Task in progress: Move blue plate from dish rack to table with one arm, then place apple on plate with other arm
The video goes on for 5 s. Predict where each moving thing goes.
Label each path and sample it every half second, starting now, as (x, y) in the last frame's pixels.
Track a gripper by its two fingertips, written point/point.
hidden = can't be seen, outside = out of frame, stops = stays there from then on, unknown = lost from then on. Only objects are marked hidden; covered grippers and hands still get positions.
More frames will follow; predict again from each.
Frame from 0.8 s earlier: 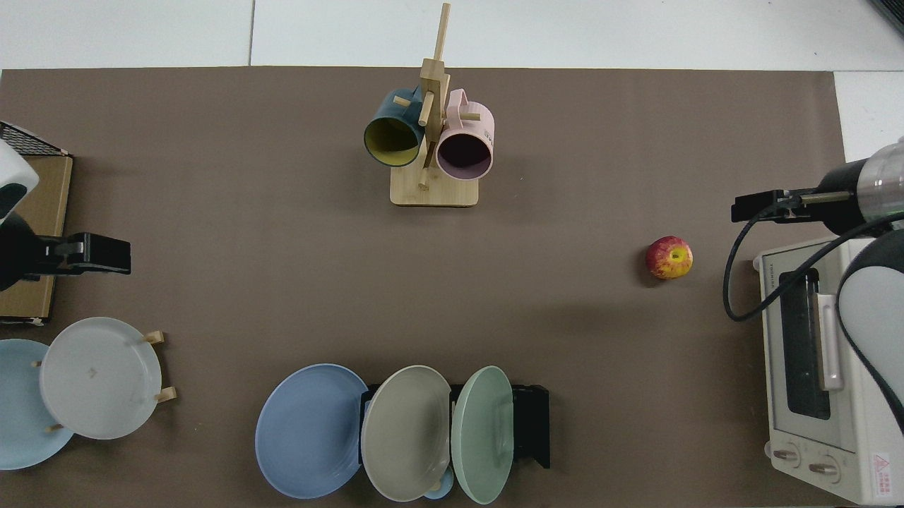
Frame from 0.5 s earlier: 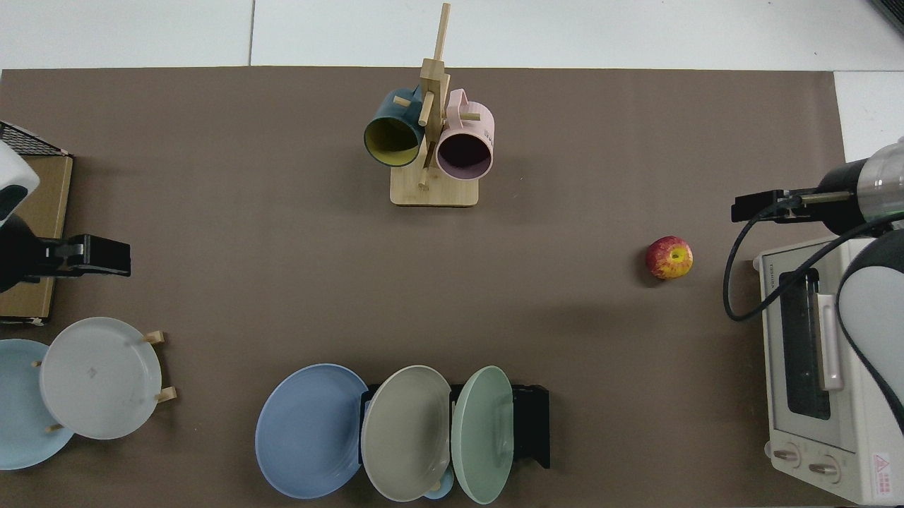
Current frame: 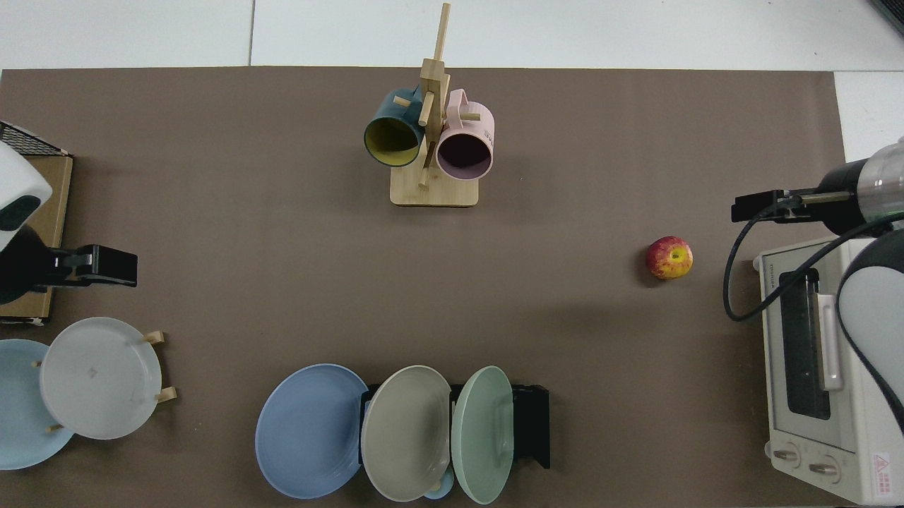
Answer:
blue plate: (312, 430) (312, 430) (312, 430) (312, 430) (312, 430) (309, 425) (302, 412) (279, 363) (340, 297) (413, 283) (435, 287)
red-yellow apple: (670, 258) (670, 258) (670, 258) (670, 258) (670, 258) (670, 258) (670, 258) (670, 258) (670, 258) (671, 257) (683, 242)
robot's left gripper: (127, 277)/(42, 283) (170, 302)/(82, 308) (268, 369)/(193, 386) (288, 392)/(222, 407) (283, 412)/(244, 419) (268, 419)/(257, 420) (258, 420)/(252, 421) (221, 373)/(214, 374) (279, 303)/(274, 305) (374, 294)/(370, 296) (394, 302)/(390, 304)
robot's right gripper: (805, 214)/(736, 215) (805, 214)/(736, 215) (805, 214)/(736, 215) (805, 214)/(736, 215) (805, 214)/(736, 215) (810, 220)/(741, 220) (769, 246)/(706, 247) (725, 253)/(670, 254) (696, 265)/(647, 266) (683, 269)/(646, 270) (686, 256)/(651, 257)

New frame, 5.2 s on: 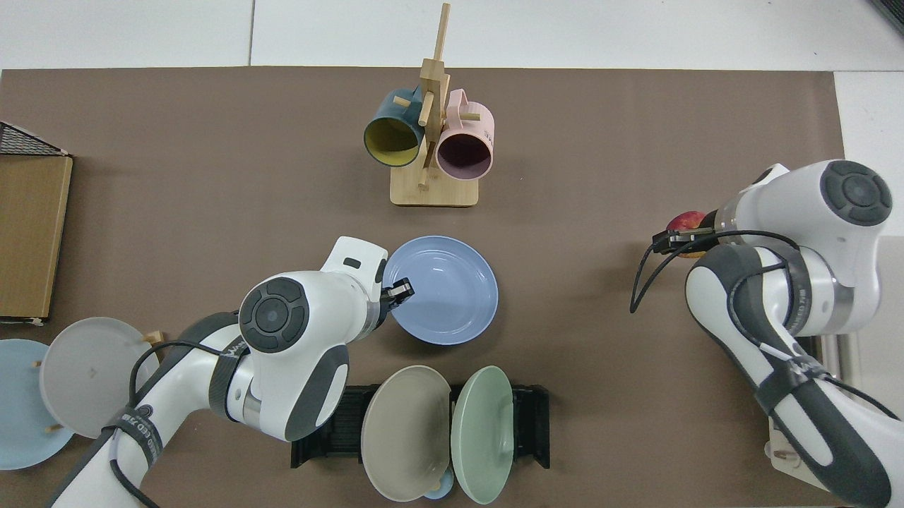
red-yellow apple: (689, 234) (727, 226) (635, 242) (535, 274) hidden hidden hidden (432, 310) stops
robot's left gripper: (393, 300)/(389, 302) (386, 287)/(355, 298) (333, 273)/(275, 287) (180, 272)/(103, 284) (123, 286)/(40, 293) stops
robot's right gripper: (699, 249)/(662, 249) (737, 242)/(694, 243) (669, 253)/(626, 256) (539, 295)/(497, 292) (471, 306)/(433, 300) (460, 309)/(426, 302) (456, 310)/(406, 300) (507, 269)/(448, 262) (648, 223)/(590, 224) (760, 215)/(701, 219) (806, 240)/(739, 241)

